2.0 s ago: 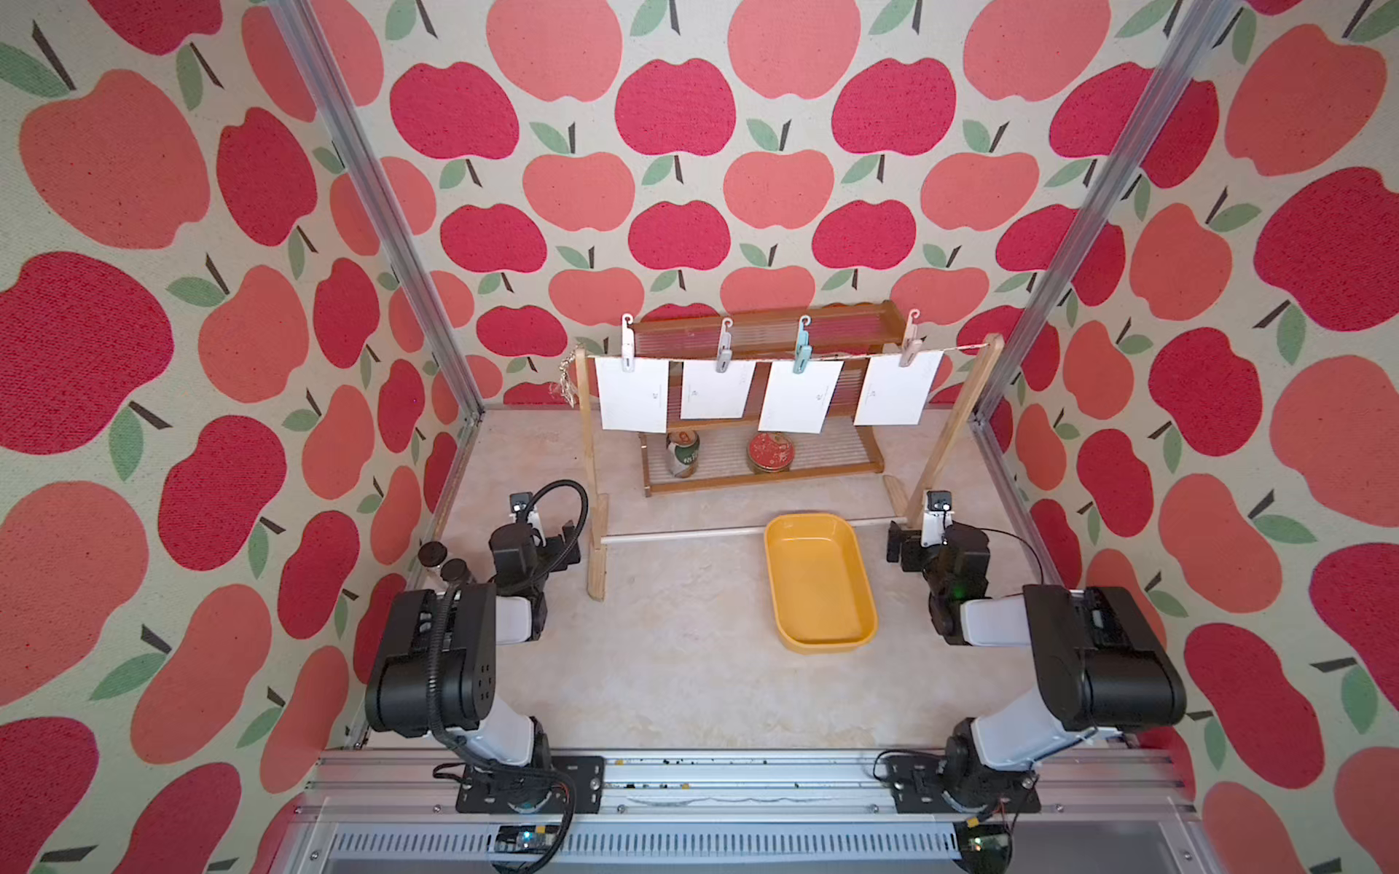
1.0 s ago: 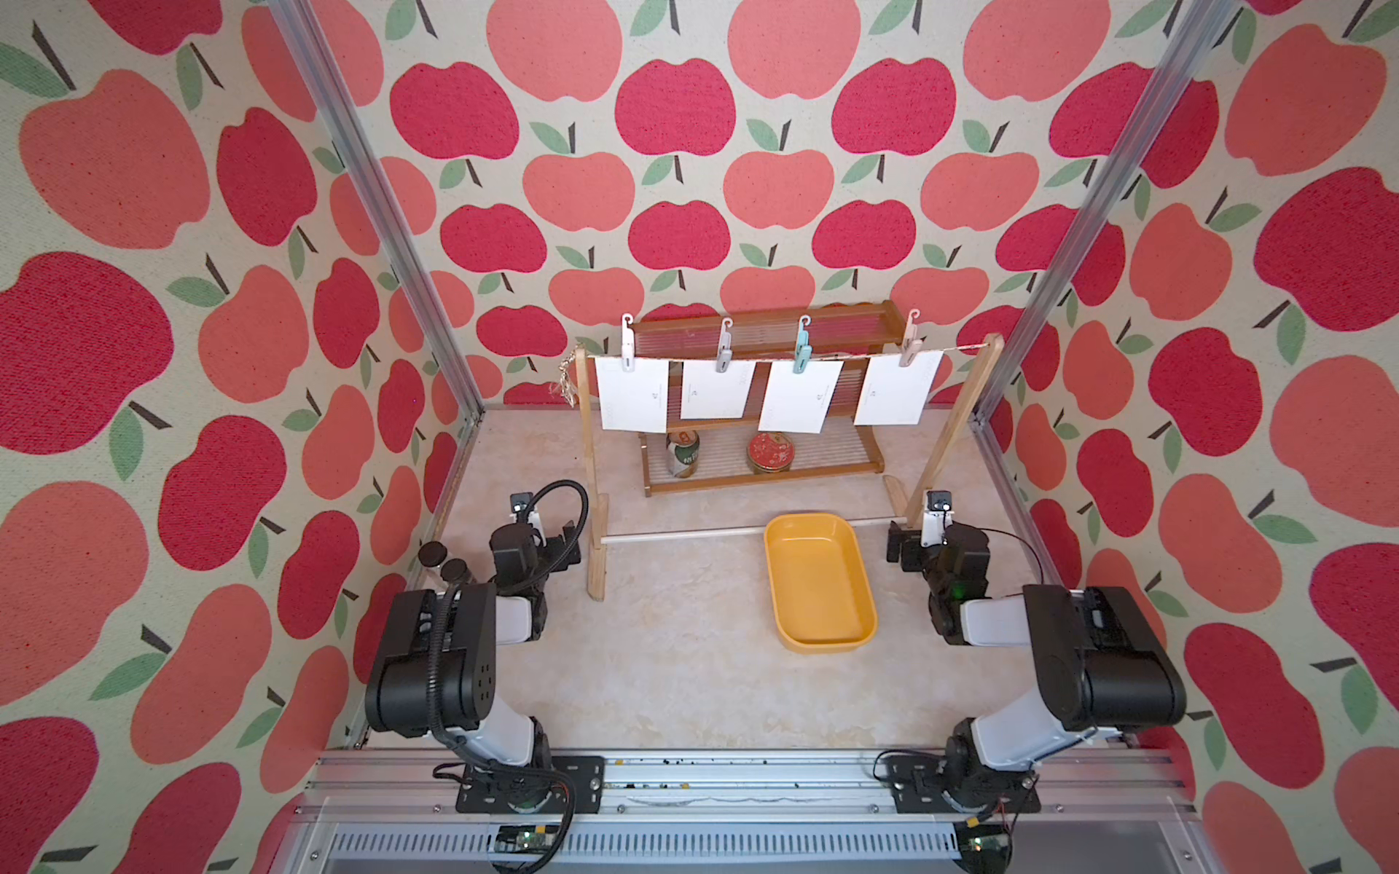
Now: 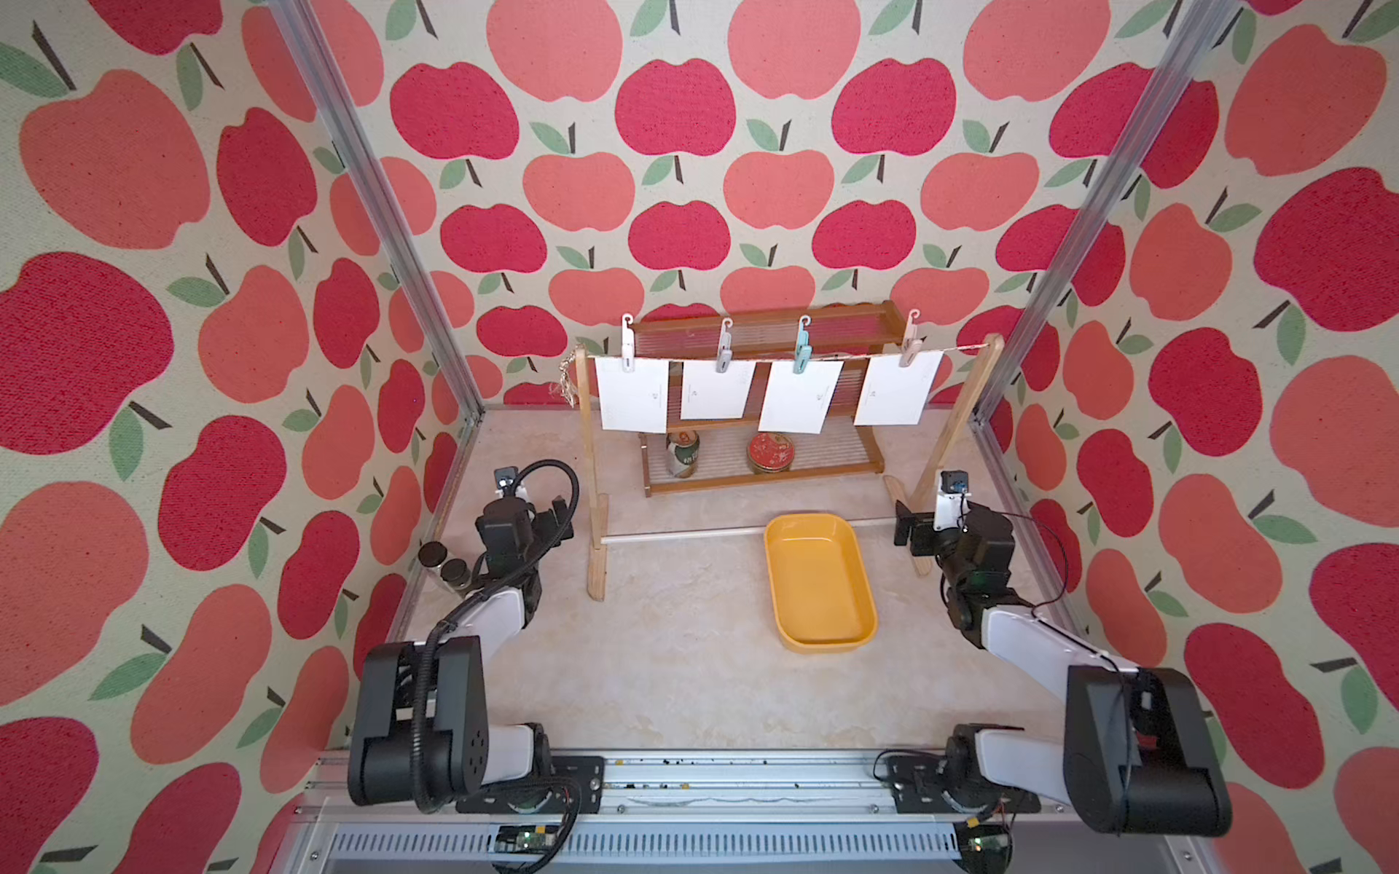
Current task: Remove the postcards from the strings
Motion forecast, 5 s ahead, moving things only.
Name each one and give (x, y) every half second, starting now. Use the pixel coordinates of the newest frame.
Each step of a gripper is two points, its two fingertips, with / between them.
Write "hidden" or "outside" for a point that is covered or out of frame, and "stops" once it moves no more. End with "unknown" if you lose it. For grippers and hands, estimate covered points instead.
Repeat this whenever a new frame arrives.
robot's left gripper: (505, 512)/(559, 501) (483, 520)/(529, 485) (597, 532)/(645, 519) (735, 492)/(788, 504) (812, 437)/(863, 453) (837, 421)/(881, 435) (863, 413)/(892, 426) (880, 430)/(896, 439) (886, 435)/(888, 437) (885, 431)/(887, 432) (865, 427)/(866, 428)
robot's right gripper: (898, 503)/(955, 501) (924, 472)/(978, 488) (920, 489)/(966, 505) (913, 494)/(958, 504) (916, 500)/(962, 508) (919, 502)/(965, 510) (917, 507)/(963, 515) (917, 507)/(962, 515) (918, 508)/(963, 516) (917, 501)/(958, 505) (925, 442)/(965, 439)

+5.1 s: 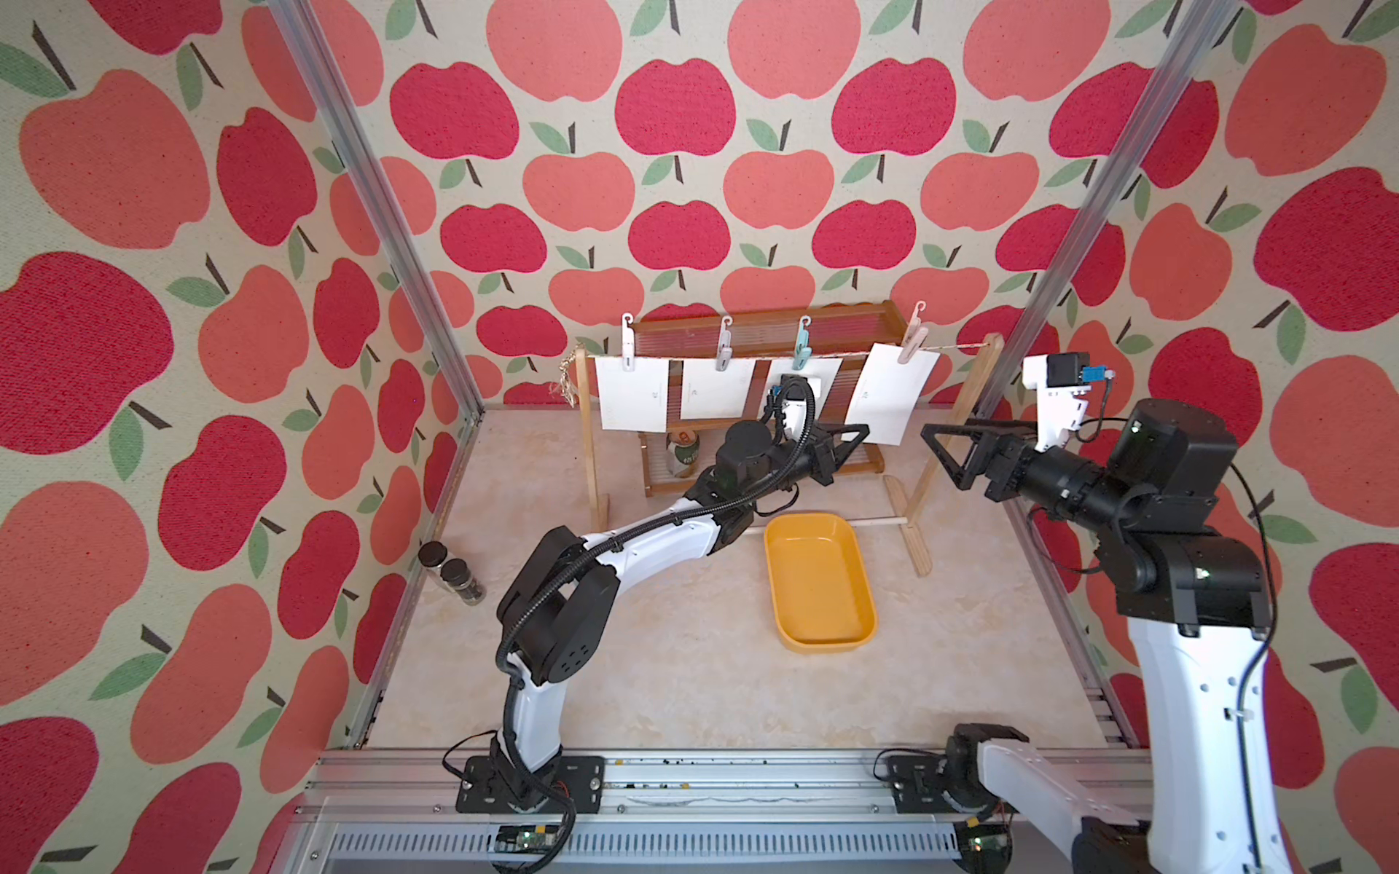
robot's right gripper: (926, 429)/(966, 425) (917, 363)/(955, 357) (908, 322)/(941, 315) (892, 319)/(916, 312) (894, 316)/(912, 307) (890, 312)/(906, 306) (882, 312)/(899, 306) (899, 298)/(925, 296) (882, 306)/(897, 306) (893, 309)/(901, 308) (894, 311)/(899, 308)

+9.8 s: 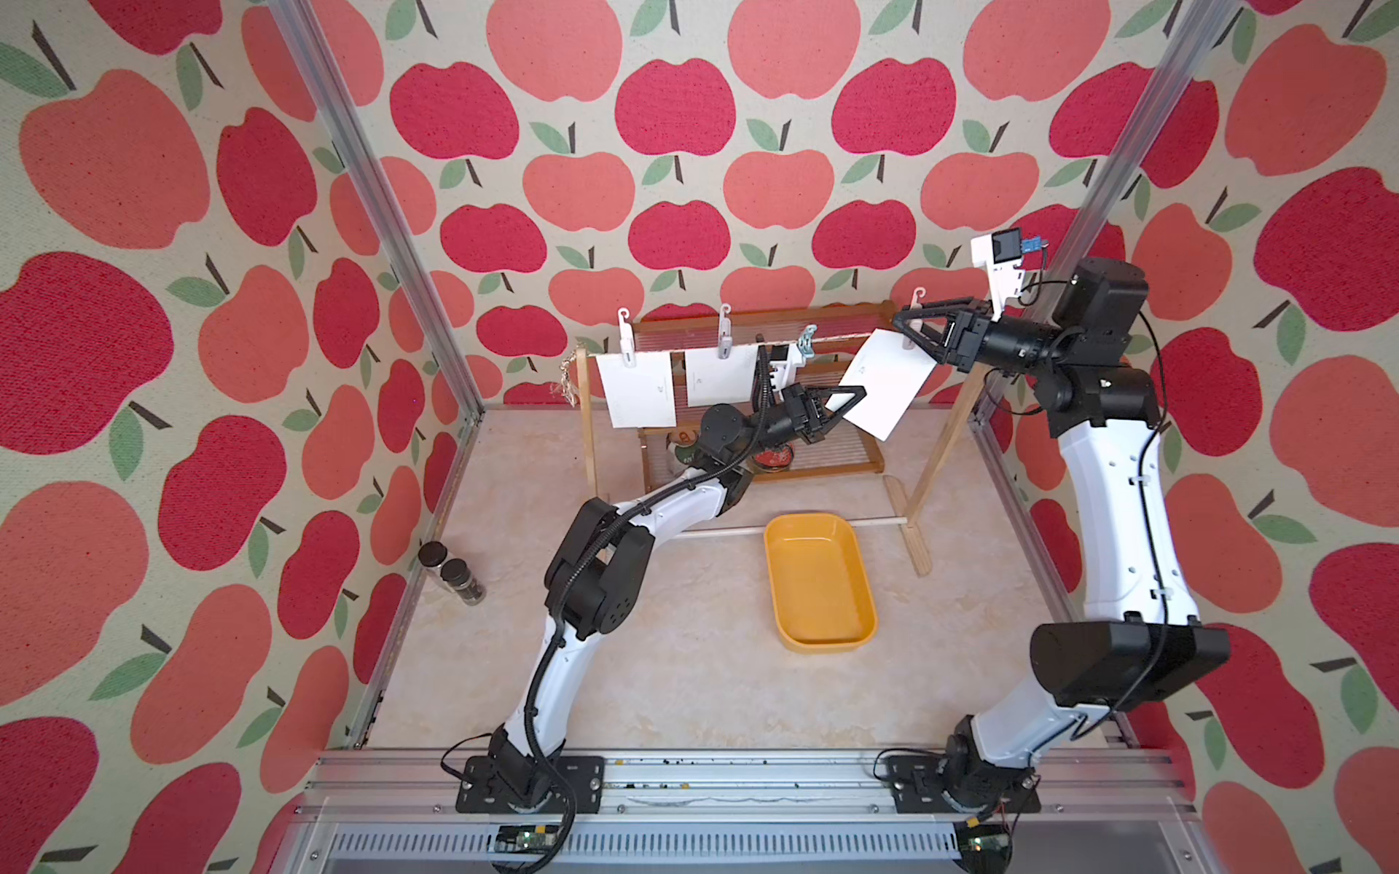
white postcard: (885, 385) (885, 385) (887, 386) (886, 402) (883, 438) (856, 479) (809, 522) (729, 555) (688, 598) (680, 612) (680, 612)
white postcard: (798, 350) (798, 350) (798, 353) (799, 361) (804, 374) (804, 389) stops
pink clothespin: (914, 319) (918, 319) (918, 318) (920, 317) (929, 326) (934, 363) (925, 426) (897, 492) (863, 533) (840, 552) (823, 567)
robot's left gripper: (865, 393)/(865, 392) (866, 393)/(866, 393) (867, 396)/(867, 396) (868, 404)/(867, 403) (863, 446)/(864, 445) (840, 484)/(840, 483) (798, 529)/(799, 528) (709, 557)/(710, 557) (671, 611)/(672, 611) (643, 622)/(671, 604) (617, 627)/(658, 607)
robot's right gripper: (894, 318)/(902, 313) (897, 316)/(903, 312) (892, 316)/(898, 312) (895, 308)/(900, 304) (908, 318)/(913, 314) (910, 350)/(916, 344) (902, 422)/(908, 416) (876, 487)/(882, 482) (840, 528)/(847, 523) (823, 551)/(831, 547) (798, 573)/(807, 570)

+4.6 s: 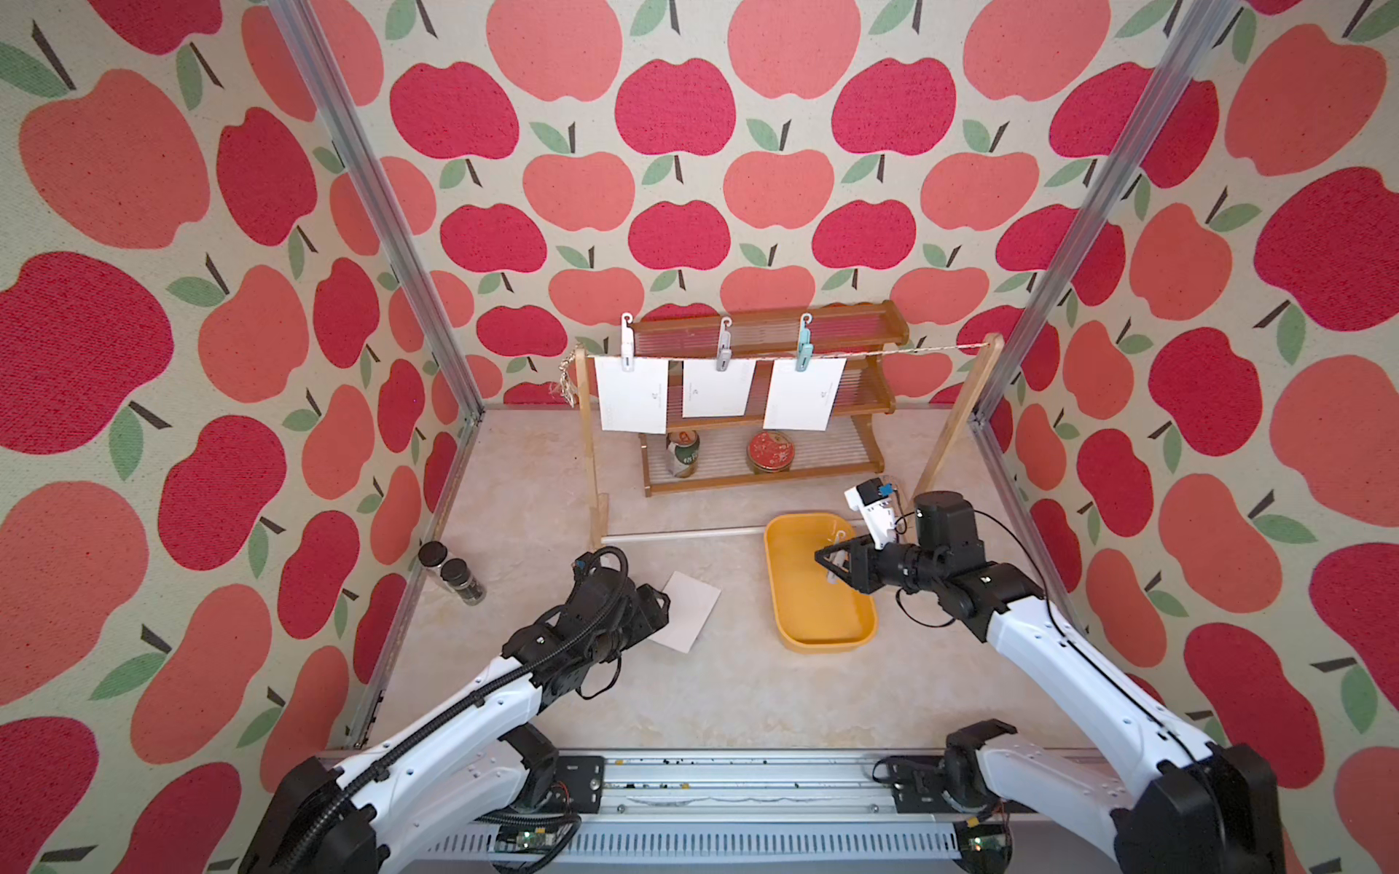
pink clothespin: (835, 555) (819, 571) (802, 588) stops
robot's left gripper: (629, 624)/(666, 601) (625, 620)/(666, 604) (659, 586)/(703, 576) (724, 522)/(766, 519) (763, 453)/(800, 455) (783, 425)/(810, 432) (795, 428)/(804, 431) (793, 433)/(794, 434) (788, 435)/(788, 435) (786, 429)/(787, 430) (785, 424)/(786, 425)
robot's right gripper: (816, 556)/(824, 553) (795, 580)/(806, 577) (798, 567)/(841, 554) (827, 561)/(869, 540) (833, 569)/(874, 546) (833, 571)/(873, 547) (830, 570)/(871, 547) (833, 548)/(873, 521) (824, 464)/(867, 429) (825, 366)/(862, 343) (811, 319)/(836, 312)

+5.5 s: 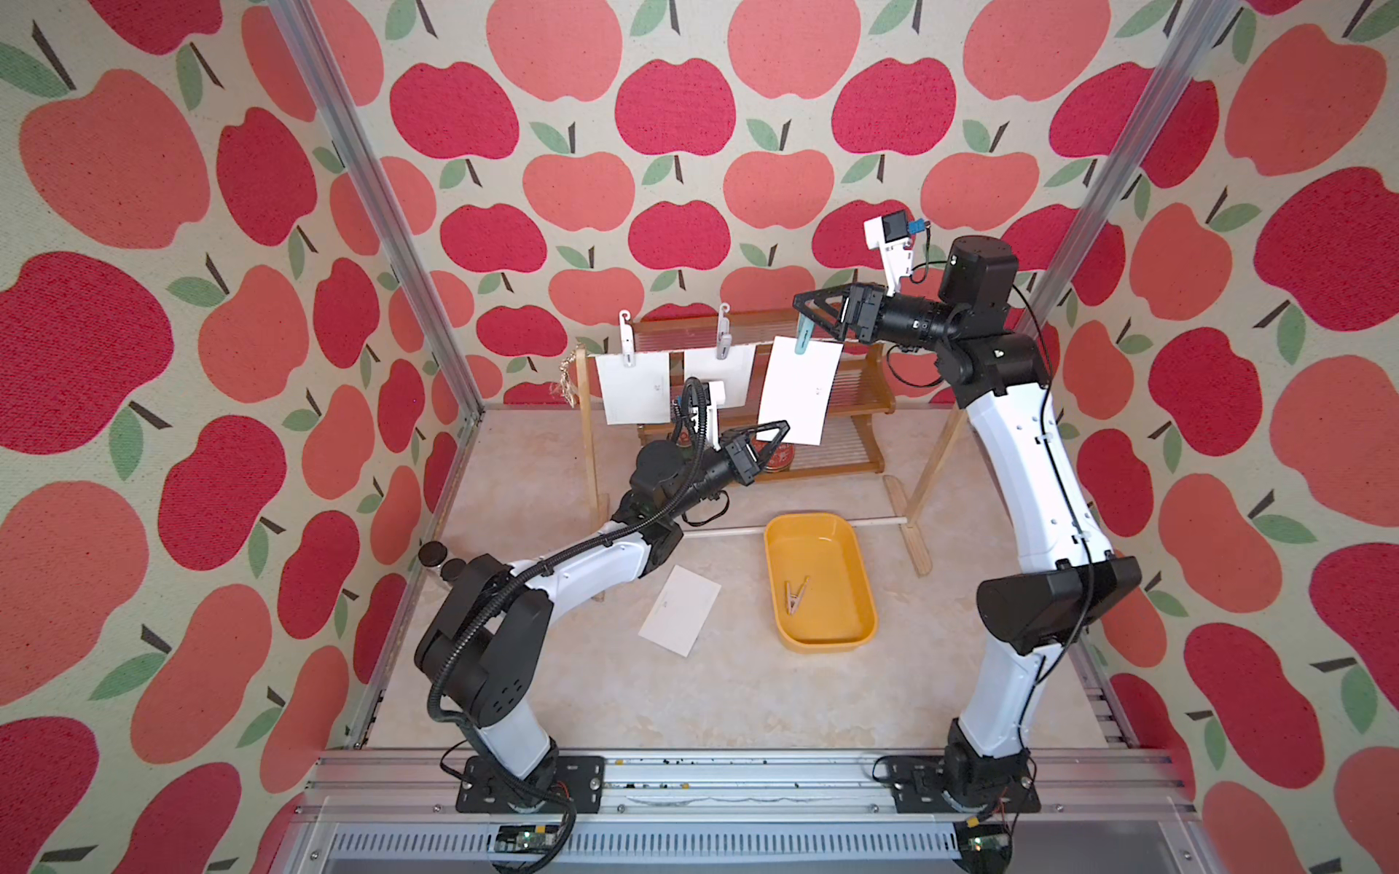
white postcard: (798, 391) (796, 391) (796, 391) (798, 393) (798, 395) (798, 397) (807, 421) (811, 443) (795, 468) (748, 500) (702, 540)
blue clothespin: (804, 326) (804, 326) (804, 324) (804, 326) (802, 328) (803, 325) (812, 318) (815, 313) (819, 314) (846, 341) (863, 391)
robot's left gripper: (785, 426)/(786, 426) (784, 425)/(785, 426) (785, 425)/(786, 425) (786, 425)/(787, 425) (786, 426)/(787, 426) (786, 427)/(787, 427) (793, 444)/(793, 444) (794, 466)/(795, 466) (778, 489)/(778, 489) (734, 519)/(735, 519) (684, 568)/(685, 567)
robot's right gripper: (795, 300)/(815, 299) (789, 307)/(801, 303) (788, 320)/(792, 314) (787, 319)/(790, 314) (785, 319)/(787, 315) (786, 315)/(789, 312) (794, 305)/(798, 301) (799, 300)/(803, 295) (802, 299)/(808, 295) (825, 314)/(831, 309) (842, 400)/(849, 391)

